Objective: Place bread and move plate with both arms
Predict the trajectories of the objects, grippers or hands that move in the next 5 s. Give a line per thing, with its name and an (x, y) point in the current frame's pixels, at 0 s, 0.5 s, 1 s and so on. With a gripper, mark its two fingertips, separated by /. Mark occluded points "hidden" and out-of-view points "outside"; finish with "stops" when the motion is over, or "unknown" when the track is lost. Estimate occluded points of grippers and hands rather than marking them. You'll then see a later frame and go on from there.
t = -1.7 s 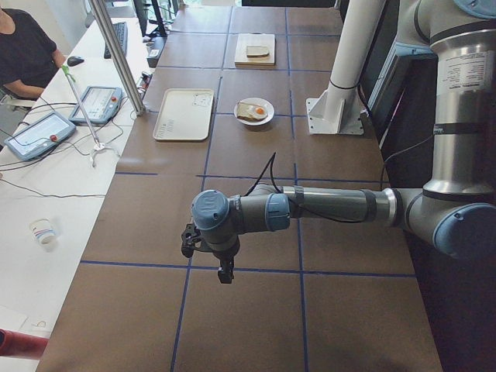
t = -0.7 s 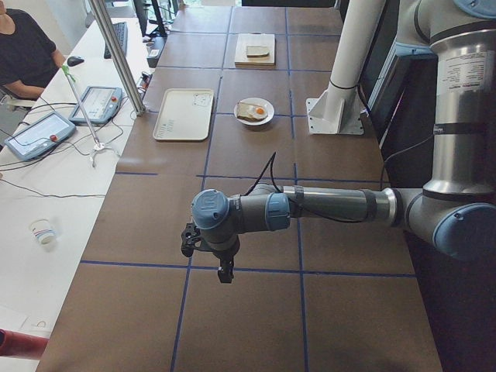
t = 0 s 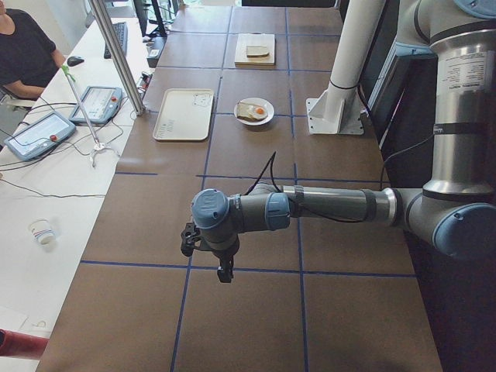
robot's right gripper: (252, 7)/(251, 1) (250, 6)/(249, 0) (251, 7)/(251, 3) (255, 11)/(255, 7) (254, 28)/(255, 24) (256, 42)/(257, 37) (255, 50)/(257, 44) (256, 52)/(257, 46) (256, 52)/(258, 47) stops

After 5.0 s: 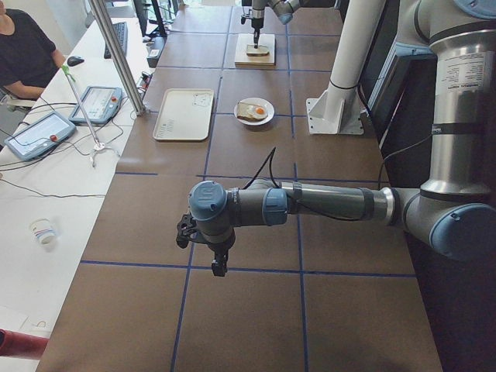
plain bread slice: (257, 50) (257, 51) (252, 47) (244, 41) (239, 49) (240, 67) (246, 86) (252, 104) (252, 106) stops
robot's left gripper: (224, 270)/(229, 242) (224, 270)/(229, 242) (224, 270)/(229, 241) (224, 269)/(229, 241) (224, 269)/(229, 241) (224, 269)/(229, 241) (225, 268)/(230, 240) (225, 266)/(229, 238) (225, 266)/(229, 237) (224, 265)/(228, 236) (216, 256)/(220, 228)
robot's right gripper: (257, 52)/(257, 51) (256, 52)/(257, 51) (256, 48)/(256, 47) (249, 38)/(249, 38) (236, 44)/(237, 44) (243, 74)/(244, 74) (250, 92)/(250, 92) (251, 99)/(251, 99) (254, 104)/(254, 104) (253, 103)/(253, 103) (240, 86)/(242, 86)

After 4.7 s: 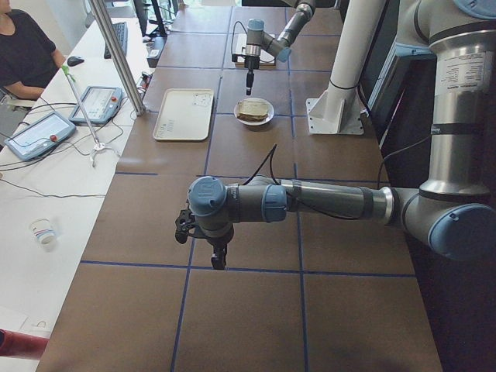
robot's left gripper: (223, 263)/(227, 235) (207, 240)/(212, 213) (203, 195)/(205, 172) (209, 155)/(208, 134) (224, 139)/(220, 119) (243, 133)/(238, 117) (249, 131)/(246, 120) (253, 130)/(250, 121) (257, 128)/(255, 121) (260, 127)/(258, 121) (260, 124)/(259, 121)
robot's right gripper: (249, 98)/(249, 98) (231, 73)/(233, 72) (219, 53)/(219, 50) (219, 38)/(217, 32) (226, 22)/(224, 16) (235, 14)/(233, 8) (239, 14)/(237, 8) stops

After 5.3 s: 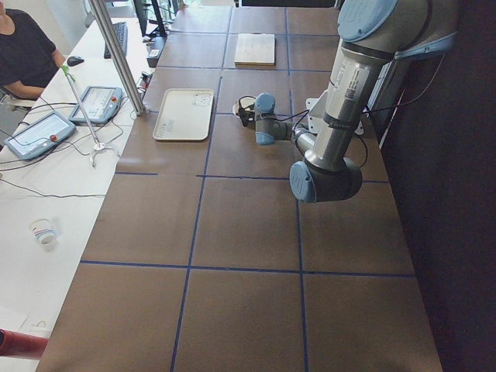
plain bread slice: (251, 105) (246, 97) (236, 92) (217, 95) (198, 98) (183, 102) (180, 106) stops
white plate with egg toast: (253, 109) (248, 100) (238, 95) (219, 99) (200, 103) (185, 106) (182, 110) stops
robot's left gripper: (259, 121)/(258, 119) (256, 108)/(256, 108) (247, 96)/(247, 95) (229, 99)/(229, 98) (206, 104)/(206, 104) (197, 111)/(197, 110) (194, 112)/(193, 111) (193, 124)/(185, 111) (181, 135)/(173, 117) (168, 180)/(167, 157) (161, 238)/(169, 214)

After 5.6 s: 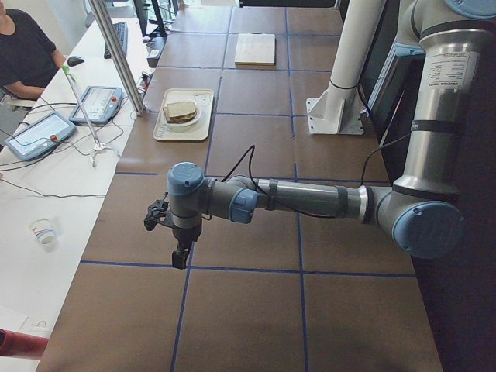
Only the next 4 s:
robot's left gripper: (183, 267)/(194, 242) (215, 276)/(223, 248) (226, 280)/(231, 251) (225, 276)/(231, 248) stops
robot's right gripper: (242, 11)/(242, 6) (243, 11)/(243, 5) (245, 8)/(246, 4) (249, 6)/(251, 1) stops

